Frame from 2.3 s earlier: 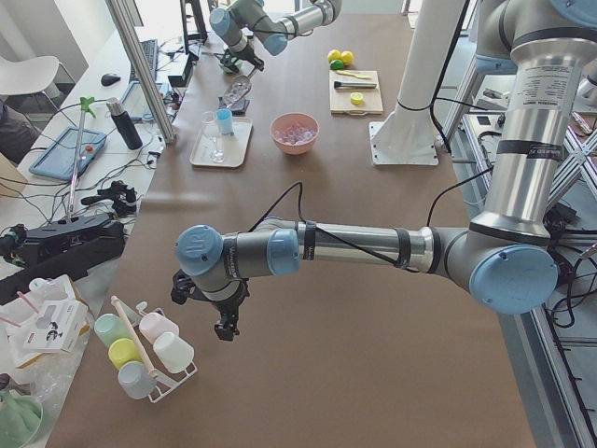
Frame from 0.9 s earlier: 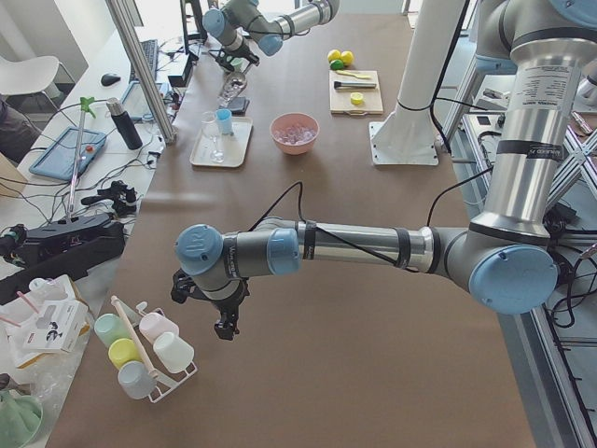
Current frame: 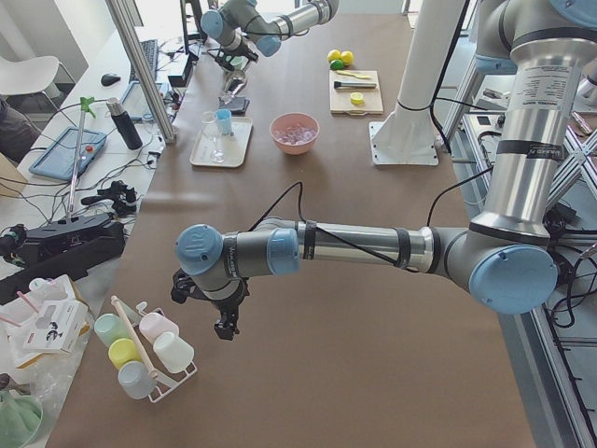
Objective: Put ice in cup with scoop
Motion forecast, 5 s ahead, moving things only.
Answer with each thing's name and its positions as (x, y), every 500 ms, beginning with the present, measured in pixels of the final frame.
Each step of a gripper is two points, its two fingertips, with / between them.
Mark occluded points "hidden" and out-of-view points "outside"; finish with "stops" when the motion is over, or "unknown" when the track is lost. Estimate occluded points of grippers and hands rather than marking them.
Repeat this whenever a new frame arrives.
metal scoop: (234, 85) (236, 84) (237, 82) (241, 75) (250, 57) (260, 46) (268, 42) (277, 37) (281, 37) (282, 39) (283, 41)
robot's right gripper: (258, 61)/(255, 59) (258, 61)/(254, 59) (259, 62)/(255, 59) (264, 57)/(260, 55) (277, 46)/(274, 43) (288, 36)/(287, 33) (298, 35)/(298, 32) (306, 38)/(306, 36) (306, 44)/(306, 42) stops

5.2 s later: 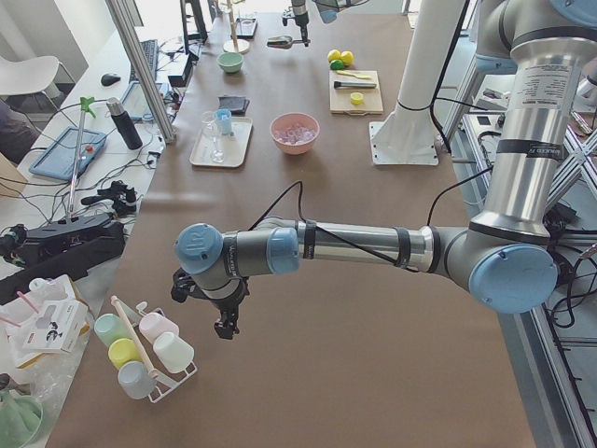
robot's right gripper: (308, 48)/(308, 46) (308, 49)/(308, 47) (309, 49)/(309, 47) (309, 49)/(309, 47) (309, 49)/(309, 47) (308, 50)/(308, 44) (307, 47)/(307, 40) (304, 37)/(304, 31) (305, 21)/(305, 15) (307, 12)/(307, 5) (309, 8)/(309, 1)

